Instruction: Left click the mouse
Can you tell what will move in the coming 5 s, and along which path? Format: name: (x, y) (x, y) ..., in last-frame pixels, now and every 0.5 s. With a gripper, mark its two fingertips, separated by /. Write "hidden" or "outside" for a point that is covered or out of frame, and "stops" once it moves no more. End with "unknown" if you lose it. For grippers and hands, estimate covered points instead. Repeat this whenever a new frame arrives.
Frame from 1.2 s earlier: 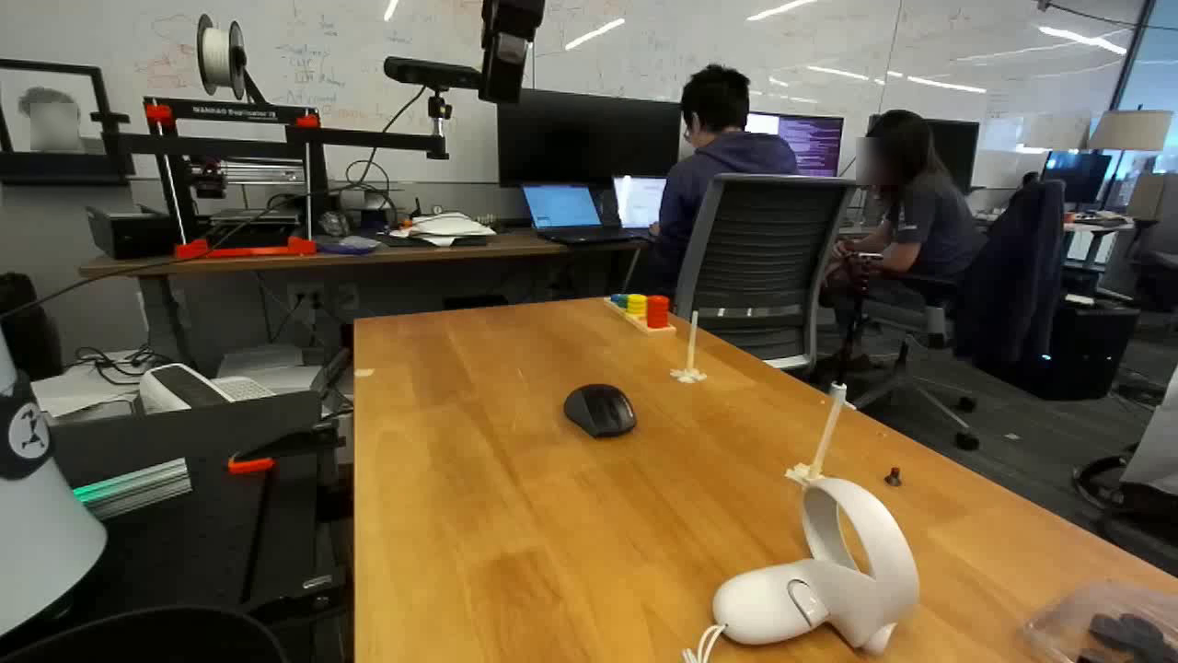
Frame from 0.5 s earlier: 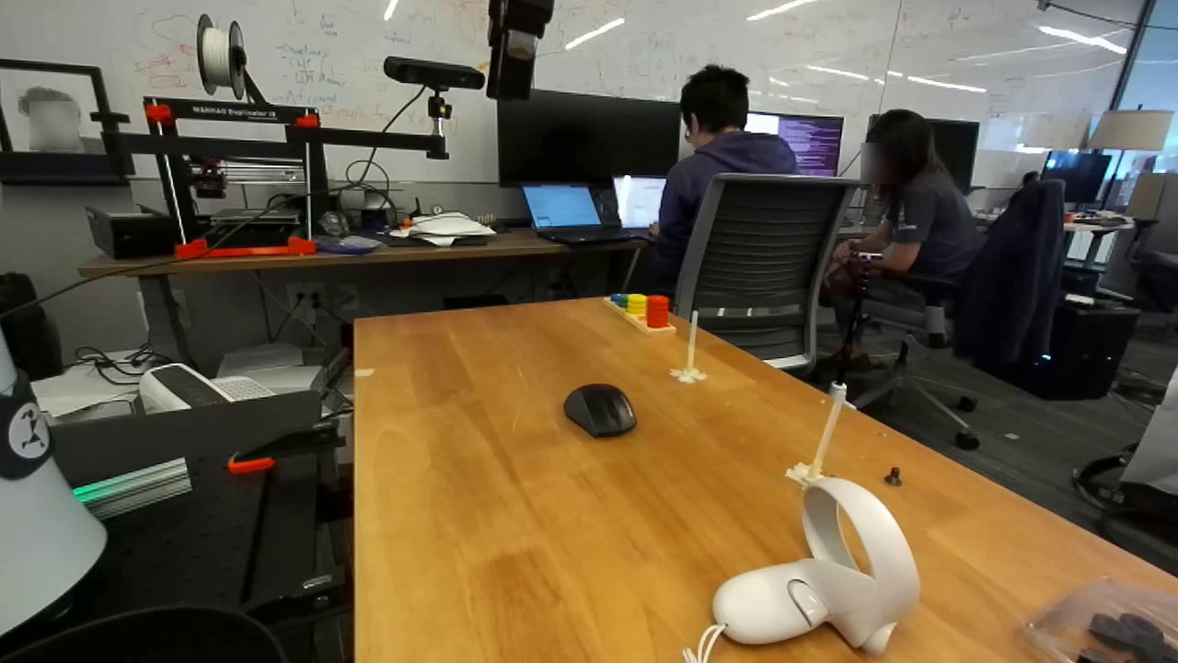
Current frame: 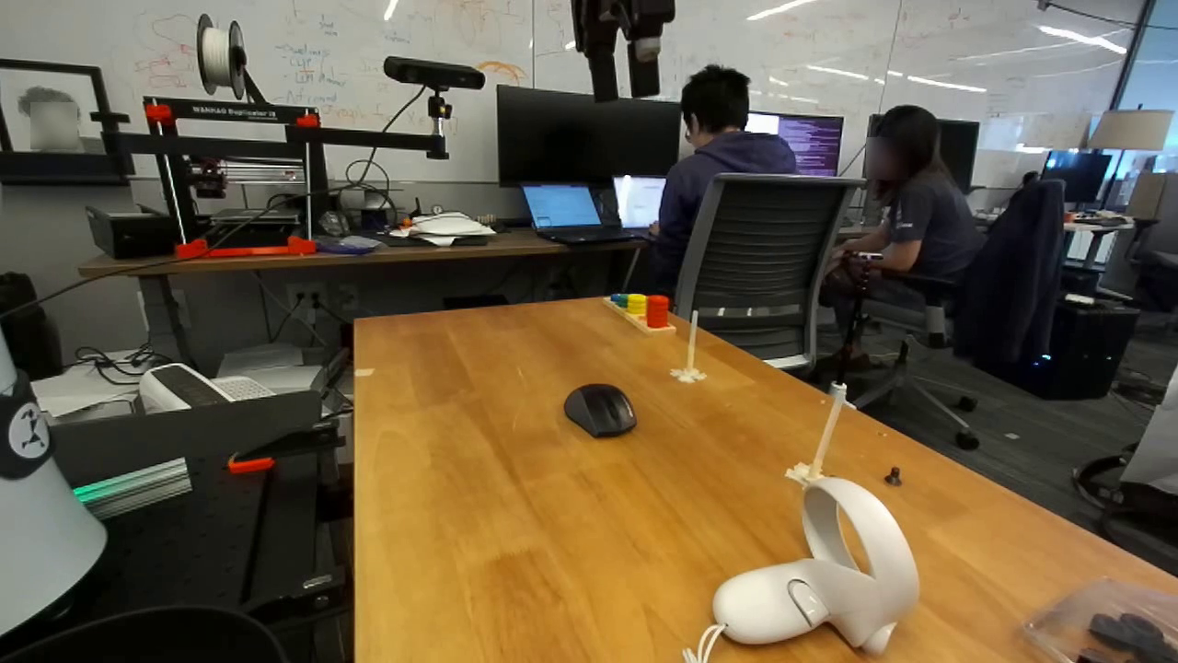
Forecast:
gripper: (647, 97)/(609, 103) (654, 205)/(639, 201) (643, 283)/(643, 283) (636, 331)/(636, 331) (627, 364)/(627, 364) (634, 384)/(634, 384) (632, 399)/(632, 398) (631, 410)/(631, 409) (627, 376)/(627, 376) (619, 291)/(618, 290) (602, 211)/(602, 211)

